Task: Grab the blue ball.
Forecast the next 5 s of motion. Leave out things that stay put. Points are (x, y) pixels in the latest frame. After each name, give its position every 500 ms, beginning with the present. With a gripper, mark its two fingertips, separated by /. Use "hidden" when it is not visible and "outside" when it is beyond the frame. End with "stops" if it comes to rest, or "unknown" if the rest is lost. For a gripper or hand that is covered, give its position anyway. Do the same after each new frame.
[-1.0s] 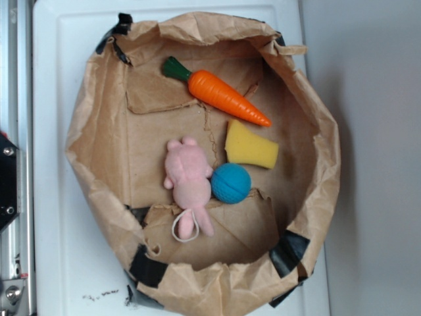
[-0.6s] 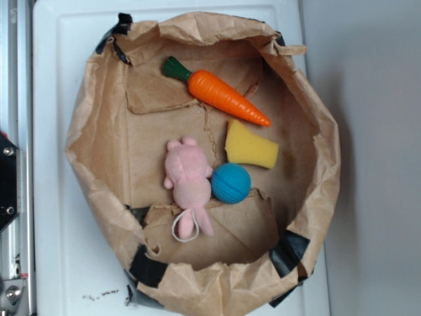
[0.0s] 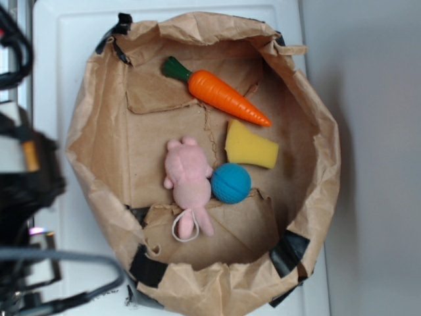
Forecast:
pink plush bunny: (189, 183) (189, 183) (189, 183) (189, 183) (189, 183) (189, 183) (189, 183) (189, 183) (189, 183) (180, 190) (175, 194)
robot's right gripper: (18, 175)/(30, 279) (110, 140)/(139, 221) (124, 147)/(164, 214) (124, 147)/(165, 213) (172, 153)/(216, 212) (215, 159)/(261, 214) (191, 153)/(232, 207) (197, 161)/(232, 217) (214, 173)/(246, 226) (208, 191)/(234, 245) (202, 197)/(225, 236)

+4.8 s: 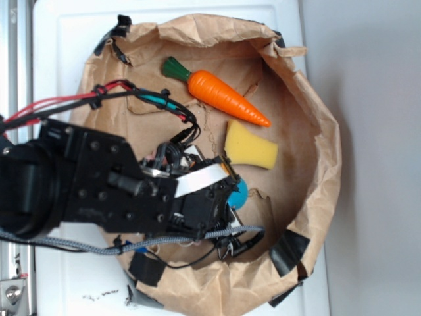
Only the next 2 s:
pink plush bunny: (174, 194) (175, 195) (176, 196) (192, 180) (201, 170)
robot's right gripper: (204, 195)/(230, 241) (200, 199)/(219, 232) (202, 207)/(217, 232) (207, 185)/(225, 207) (207, 157)/(225, 176)

